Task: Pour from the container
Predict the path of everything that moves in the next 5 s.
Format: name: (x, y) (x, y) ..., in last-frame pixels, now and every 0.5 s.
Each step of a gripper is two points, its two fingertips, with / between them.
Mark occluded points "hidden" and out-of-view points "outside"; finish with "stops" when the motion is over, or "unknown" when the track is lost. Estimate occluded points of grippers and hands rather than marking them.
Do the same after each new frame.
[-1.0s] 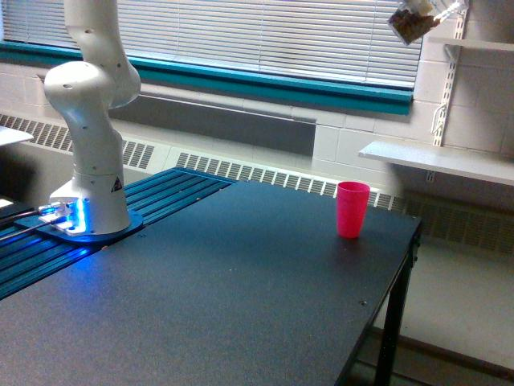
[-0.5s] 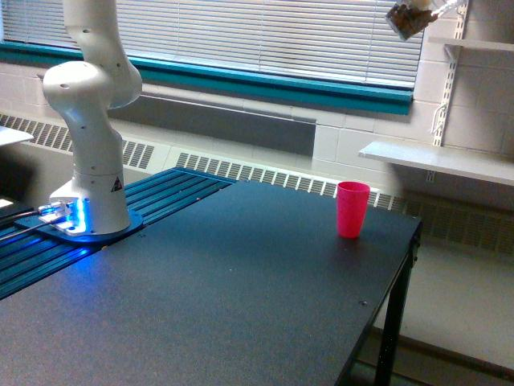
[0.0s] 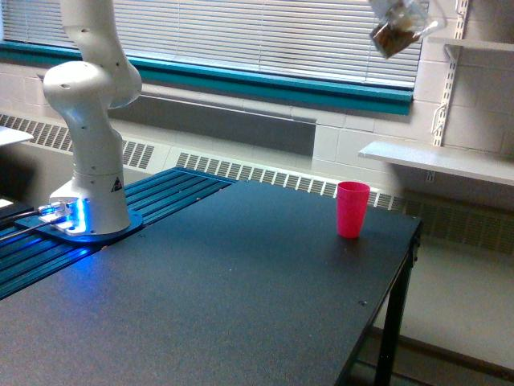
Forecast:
clear plastic cup: (404, 26) (382, 47) (359, 68) (340, 88) (331, 100) (323, 112) (319, 123) (318, 133) (322, 142) (326, 147) (329, 150)
brown food pieces: (393, 39) (369, 60) (345, 81) (325, 101) (317, 113) (311, 124) (307, 134) (306, 142) (310, 150) (315, 156) (320, 159)
gripper: (407, 27)/(406, 27) (379, 58)/(379, 58) (354, 73)/(354, 74) (338, 94)/(337, 94) (328, 106)/(328, 106) (321, 118)/(321, 118) (317, 128)/(316, 128) (315, 138)/(314, 137) (318, 146)/(318, 145) (323, 152)/(323, 151) (327, 153)/(326, 152)

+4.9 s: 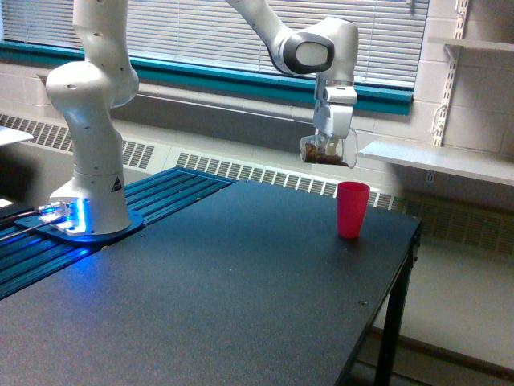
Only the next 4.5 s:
clear plastic cup: (330, 149) (327, 154) (327, 157) stops
brown food pieces: (320, 158) (320, 162) (321, 165) (322, 166) (323, 168) (325, 171) (330, 180) (335, 189) hidden hidden
gripper: (327, 152)/(326, 152) (325, 157)/(324, 156) (324, 159)/(323, 158) stops

